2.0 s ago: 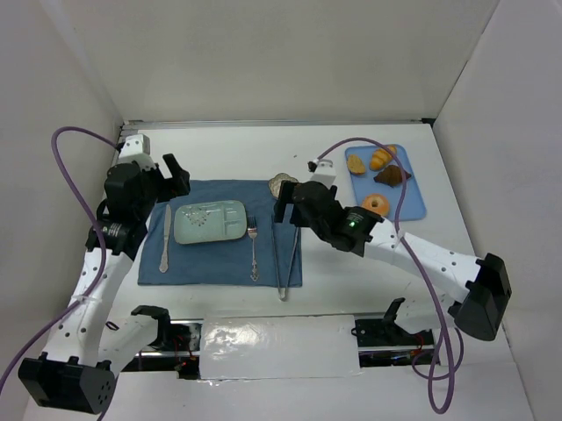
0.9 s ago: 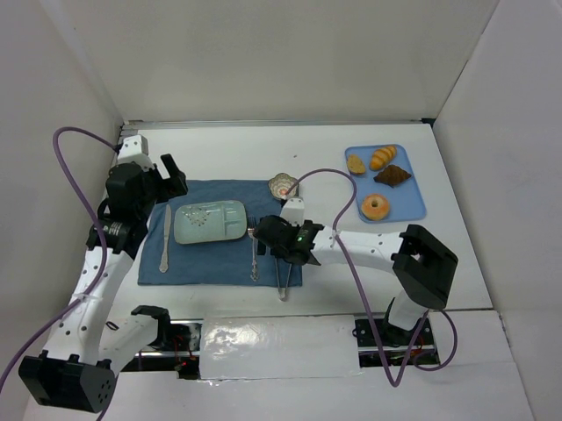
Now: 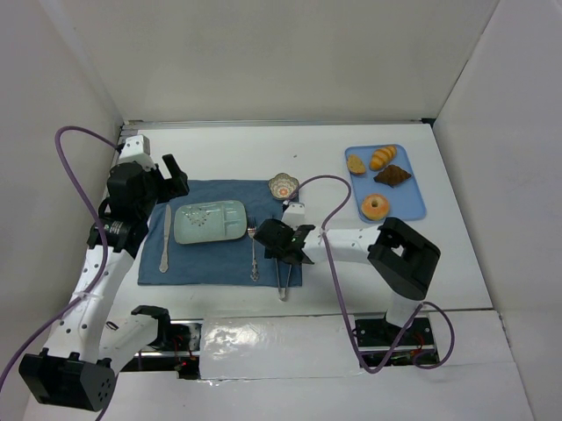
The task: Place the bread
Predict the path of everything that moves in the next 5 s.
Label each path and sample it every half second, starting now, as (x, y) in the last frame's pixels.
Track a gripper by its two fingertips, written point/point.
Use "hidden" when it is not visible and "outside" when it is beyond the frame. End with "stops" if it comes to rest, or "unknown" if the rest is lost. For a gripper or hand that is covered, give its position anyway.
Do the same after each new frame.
metal tongs: (284, 254) (284, 254) (284, 254) (284, 250) (284, 242) (288, 225) (298, 222) (305, 216) (340, 197) (378, 180) (373, 181)
right gripper: (268, 257)/(296, 259) (268, 258)/(296, 260) (269, 262)/(294, 264) (272, 260)/(292, 261) (276, 252)/(291, 254) (282, 236)/(297, 237) (293, 227)/(308, 226) (298, 221)/(315, 220) (335, 198)/(351, 199) (373, 178)/(385, 183) (367, 179)/(380, 186)

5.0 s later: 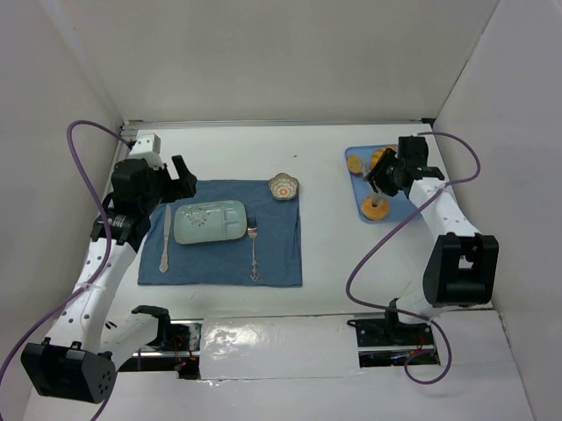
metal tongs: (373, 182) (370, 173) (370, 179) (368, 182) (363, 184) (364, 170) (273, 205) (237, 236) (230, 244) (231, 238) (236, 226)
yellow bread slice: (356, 164) (356, 164) (355, 164) (356, 163) (358, 160) (357, 142) (244, 175) (205, 212) (197, 225) stops
left gripper: (177, 157)/(151, 162) (178, 157)/(153, 162) (179, 157)/(153, 162) (179, 157)/(154, 162) (180, 157)/(155, 162) (178, 157)/(153, 162) (151, 156)/(128, 166) (143, 155)/(120, 168) stops
right gripper: (367, 179)/(380, 186) (365, 172)/(378, 180) (364, 177)/(376, 185) (362, 181)/(373, 189) (360, 183)/(369, 189) (360, 171)/(370, 177) (270, 208)/(282, 209) (233, 239)/(246, 236) (226, 246)/(240, 242) (226, 241)/(244, 237) (232, 229)/(250, 226)

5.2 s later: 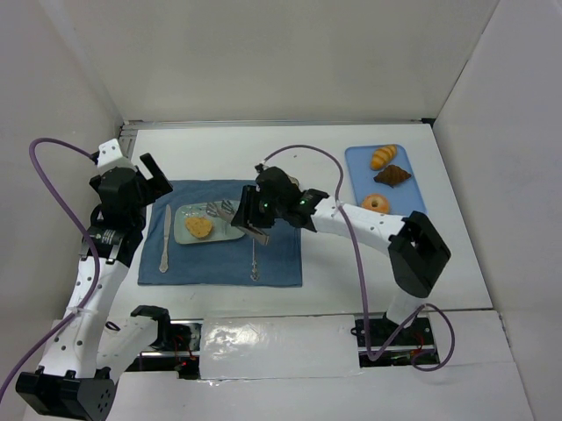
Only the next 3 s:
metal tongs: (237, 222) (279, 223) (289, 246) (287, 256) stops
left gripper: (145, 155)/(122, 168) (146, 155)/(123, 167) (148, 155)/(125, 167) (148, 155)/(126, 167) (155, 154)/(131, 164) (161, 155)/(136, 163) (160, 157)/(135, 166)
right gripper: (234, 225)/(252, 223) (272, 227)/(289, 229) (281, 256)/(298, 257) (276, 267)/(298, 268) (276, 223)/(310, 227) (312, 179)/(334, 187) (334, 179)/(356, 187)

